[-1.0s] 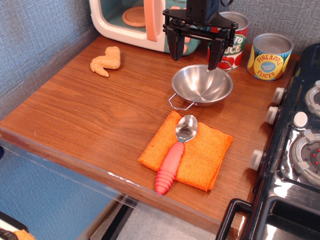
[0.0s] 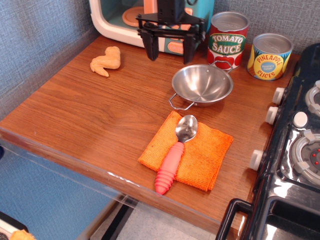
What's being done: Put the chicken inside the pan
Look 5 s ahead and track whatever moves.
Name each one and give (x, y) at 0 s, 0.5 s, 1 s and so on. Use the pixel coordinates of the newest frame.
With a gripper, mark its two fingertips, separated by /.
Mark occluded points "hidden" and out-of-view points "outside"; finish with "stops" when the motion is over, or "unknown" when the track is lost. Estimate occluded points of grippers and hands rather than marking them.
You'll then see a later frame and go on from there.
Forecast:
toy chicken wing: (106, 61) (106, 61) (106, 61) (107, 60) (110, 54) (112, 48) (152, 36) (177, 43) (187, 62) (202, 75) (201, 85)
black robot gripper: (153, 60)/(187, 64) (113, 48)/(146, 49) (101, 48)/(132, 47) (99, 47)/(128, 47) (104, 43)/(130, 44) (109, 39)/(131, 41) (147, 27)/(171, 31) (173, 35)/(197, 40) (185, 58)/(208, 63) (194, 63)/(223, 67) (194, 62)/(229, 67)

